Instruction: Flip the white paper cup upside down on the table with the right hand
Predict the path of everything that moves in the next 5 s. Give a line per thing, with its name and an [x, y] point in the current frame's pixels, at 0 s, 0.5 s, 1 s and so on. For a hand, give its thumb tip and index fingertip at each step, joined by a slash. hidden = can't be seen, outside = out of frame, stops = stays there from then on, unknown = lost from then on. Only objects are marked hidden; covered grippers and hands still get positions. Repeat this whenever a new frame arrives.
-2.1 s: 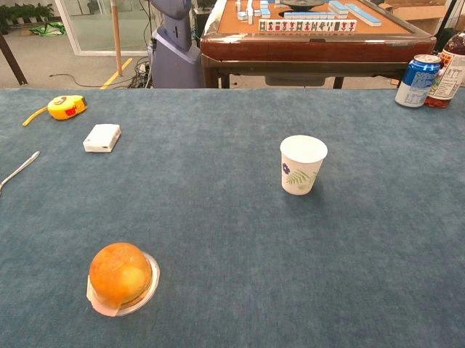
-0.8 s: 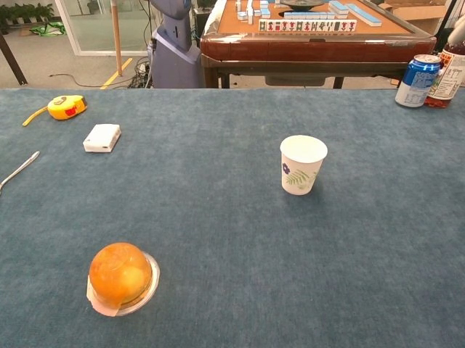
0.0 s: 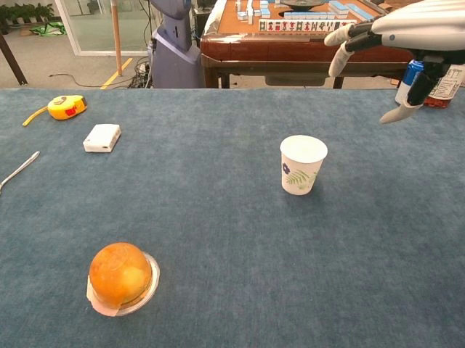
white paper cup with floral print: [302, 165] [302, 165] [302, 165] [302, 165] [302, 165] [303, 165] [311, 163] [334, 156] [356, 160] [361, 172] [367, 169]
white five-fingered robot right hand: [381, 121]/[333, 75] [353, 131]/[303, 91] [335, 150]/[282, 113] [325, 163]/[272, 127] [317, 171]/[268, 138] [317, 173]/[277, 147] [324, 172]/[294, 149] [347, 168]/[322, 140] [368, 173]/[352, 140] [373, 188]/[354, 146] [393, 184]/[358, 120]

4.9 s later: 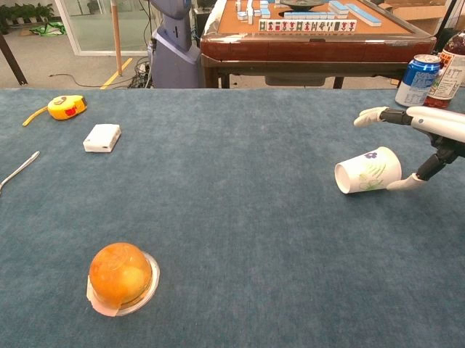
white paper cup with floral print: [369, 171] [363, 164] [363, 164] [363, 164] [363, 164] [364, 165] [366, 164] [365, 152] [345, 141] [347, 149] [354, 160]
white five-fingered robot right hand: [388, 188]/[356, 124] [407, 172]/[364, 109] [392, 148]/[356, 107] [371, 173]/[339, 141] [366, 176]/[336, 152] [359, 182]/[337, 159] [358, 180]/[339, 160] [356, 169]/[339, 146] [339, 145]/[326, 115] [348, 148]/[340, 120] [355, 162]/[347, 133]

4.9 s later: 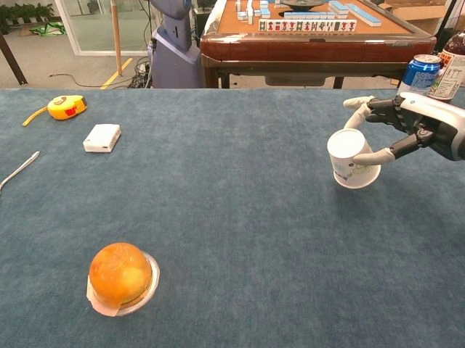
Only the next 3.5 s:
white paper cup with floral print: [353, 159] [357, 165] [365, 169] [372, 170] [376, 170] stops
white five-fingered robot right hand: [355, 160]/[347, 131] [358, 167]/[350, 138] [366, 170]/[358, 142] [376, 172]/[363, 135] [396, 164]/[377, 108] outside outside outside

